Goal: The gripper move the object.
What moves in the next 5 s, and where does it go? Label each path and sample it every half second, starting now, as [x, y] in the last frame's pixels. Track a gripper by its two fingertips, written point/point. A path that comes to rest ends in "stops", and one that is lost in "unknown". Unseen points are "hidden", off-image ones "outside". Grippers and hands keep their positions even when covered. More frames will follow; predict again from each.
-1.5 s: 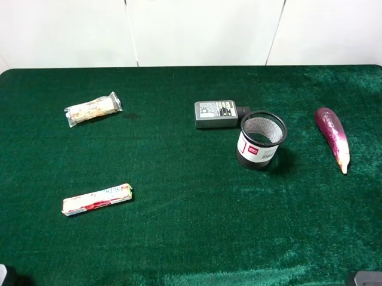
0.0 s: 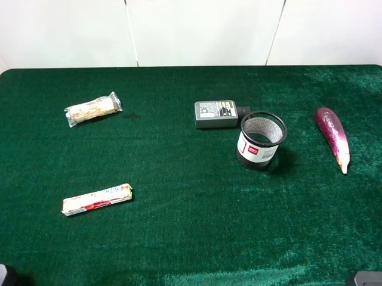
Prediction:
snack bar in clear wrapper: [94, 109] [94, 109] [94, 109] [94, 109] [94, 109] [94, 109] [94, 110] [96, 107] [114, 101] [162, 106] [208, 138]
black robot gripper: outside outside [25, 98]/[29, 91] [56, 113]/[56, 101] [82, 127]/[78, 109] [88, 130]/[82, 108] [87, 123]/[83, 109] [88, 119]/[85, 107] [102, 113]/[101, 100] [145, 119]/[147, 105] [183, 155]/[188, 137]

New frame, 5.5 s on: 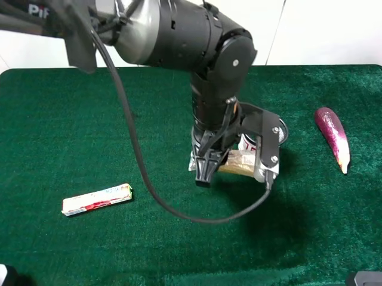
snack bar in clear wrapper: [226, 161] [218, 181] [210, 200] [208, 205] stops
black robot gripper: [204, 185]/[210, 162] [196, 205]/[203, 181] [188, 225]/[195, 199] [186, 229]/[193, 204] [191, 233]/[197, 198] [186, 208]/[191, 178] [168, 173]/[171, 149] [94, 144]/[85, 111] [32, 185]/[18, 167] [11, 215]/[9, 204] outside

